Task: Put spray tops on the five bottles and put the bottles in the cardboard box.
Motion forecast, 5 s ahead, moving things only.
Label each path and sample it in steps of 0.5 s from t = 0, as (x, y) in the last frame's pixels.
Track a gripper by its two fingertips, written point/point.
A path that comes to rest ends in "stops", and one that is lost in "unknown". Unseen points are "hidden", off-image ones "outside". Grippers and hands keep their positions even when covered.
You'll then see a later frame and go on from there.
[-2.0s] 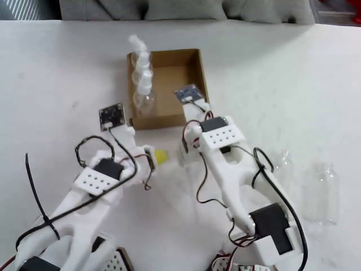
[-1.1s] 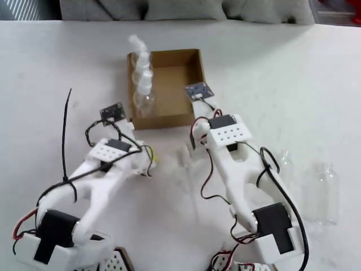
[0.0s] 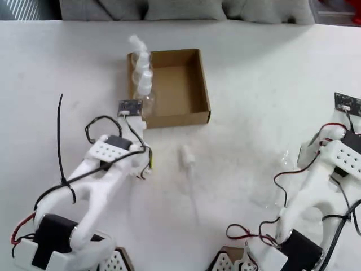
clear plastic bottle: (325, 194) (325, 194) hidden hidden hidden hidden hidden (314, 178) (316, 112) (306, 95) (266, 111)
white spray top: (134, 172) (134, 172) (134, 172) (134, 172) (134, 172) (134, 172) (134, 172) (134, 172) (134, 172) (134, 172) (128, 141)
left gripper: (131, 165)/(142, 166) (131, 165)/(142, 166) (131, 165)/(142, 166) (131, 165)/(142, 166) (131, 165)/(142, 166) (131, 165)/(142, 166) (131, 165)/(142, 166) (131, 165)/(142, 166) (131, 166)/(142, 167) (131, 166)/(142, 167) (123, 133)/(139, 134)
right gripper: (305, 168)/(325, 176) (319, 180)/(340, 189) (314, 182)/(340, 192) (311, 180)/(338, 190) (309, 178)/(337, 189) (306, 177)/(333, 189) (314, 164)/(338, 174) (295, 156)/(324, 164) (305, 88)/(333, 95) (296, 74)/(325, 82) (253, 95)/(281, 98)

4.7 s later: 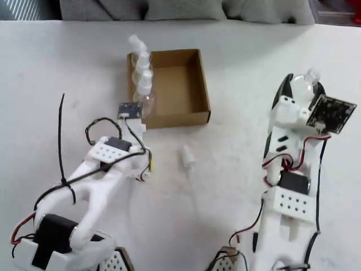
clear plastic bottle: (301, 94) (242, 122) (184, 150) (179, 156) (179, 156) (179, 156) (179, 156) (179, 156) (180, 158) stops
white spray top: (134, 172) (124, 121) (115, 69) (152, 40) (188, 56) (191, 66) (187, 68) (183, 71) (181, 99) (179, 124) (175, 132)
left gripper: (131, 166)/(142, 167) (117, 111)/(136, 112) (102, 55)/(130, 56) (141, 26)/(171, 30) (183, 41)/(208, 51) (189, 51)/(211, 61) (183, 54)/(205, 63) (178, 56)/(200, 64) (177, 91)/(196, 97) (175, 120)/(191, 126) (170, 125)/(188, 134)
right gripper: (291, 74)/(320, 83) (228, 109)/(255, 108) (165, 143)/(191, 132) (161, 151)/(185, 139) (160, 151)/(184, 139) (160, 151)/(184, 139) (160, 151)/(184, 139) (160, 151)/(184, 139) (160, 154)/(185, 141) stops

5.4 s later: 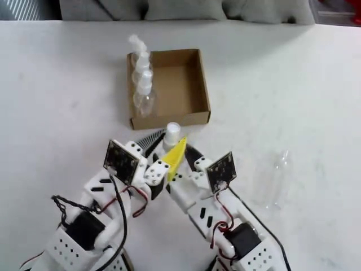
clear plastic bottle: (175, 160) (180, 155) (186, 149) (196, 135) (206, 117) (195, 85) (193, 62) (194, 57) stops
white spray top: (172, 137) (184, 131) (191, 127) (203, 118) (217, 106) (201, 67) (196, 40) (198, 35) stops
left gripper: (166, 130)/(186, 137) (168, 132)/(199, 145) (146, 119)/(162, 125) (125, 126)/(130, 126) (103, 140)/(109, 140) (102, 145)/(108, 144) stops
right gripper: (155, 154)/(182, 142) (163, 145)/(191, 136) (169, 139)/(198, 131) (179, 125)/(211, 120) (190, 107)/(227, 106) (178, 73)/(209, 69) (178, 48)/(203, 43) (182, 42)/(205, 39) (179, 41)/(201, 38) (180, 43)/(201, 40) (180, 41)/(207, 38)

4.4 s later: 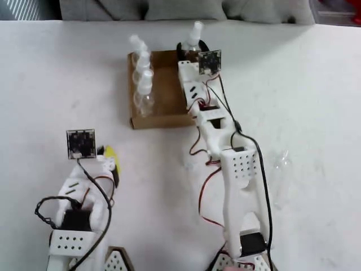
white spray top: (195, 36) (197, 34) (198, 33) (198, 34) (202, 34) (198, 36) (195, 37) stops
right gripper: (179, 43)/(200, 40) (180, 41)/(206, 39) (181, 40)/(212, 38) (180, 44)/(222, 44) (181, 46)/(225, 47) (181, 50)/(227, 52) (181, 51)/(229, 54) (179, 49)/(231, 50) (181, 38)/(238, 39) (200, 48)/(259, 50) (251, 91)/(302, 96)

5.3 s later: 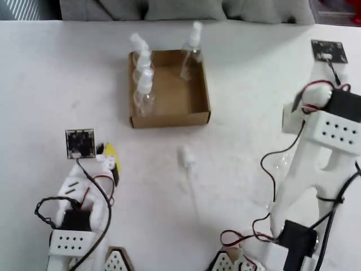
right gripper: (293, 121)/(336, 131) (289, 147)/(327, 158) (284, 172)/(319, 185) (275, 164)/(307, 174) (275, 158)/(305, 167) (269, 159)/(299, 168) (269, 160)/(299, 169) (269, 160)/(298, 169) (269, 161)/(297, 170) (269, 164)/(294, 171) (269, 160)/(293, 167)

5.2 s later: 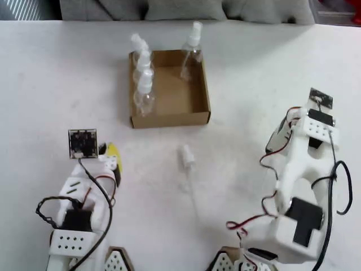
clear plastic bottle: (276, 181) (265, 180) (265, 180) (265, 180) (265, 180) (265, 180) (265, 180) (262, 178) (242, 154) (228, 143) (222, 138)
white spray top: (190, 167) (190, 167) (190, 167) (190, 167) (190, 167) (190, 167) (185, 168) (179, 169) (176, 148) (161, 127) (150, 115)
left gripper: (105, 143)/(110, 142) (117, 147)/(122, 147) (139, 152)/(150, 151) (161, 156)/(177, 156) (175, 160)/(193, 159) (179, 161)/(194, 160) (180, 161)/(192, 160) (175, 161)/(187, 162) (170, 146)/(184, 146) (153, 124)/(175, 123) (141, 110)/(168, 110)
right gripper: (270, 157)/(293, 164) (257, 158)/(280, 163) (257, 158)/(281, 163) (257, 158)/(281, 163) (257, 158)/(281, 163) (257, 158)/(281, 163) (257, 158)/(281, 163) (253, 156)/(278, 160) (228, 139)/(256, 139) (212, 129)/(237, 126) (204, 124)/(227, 120)

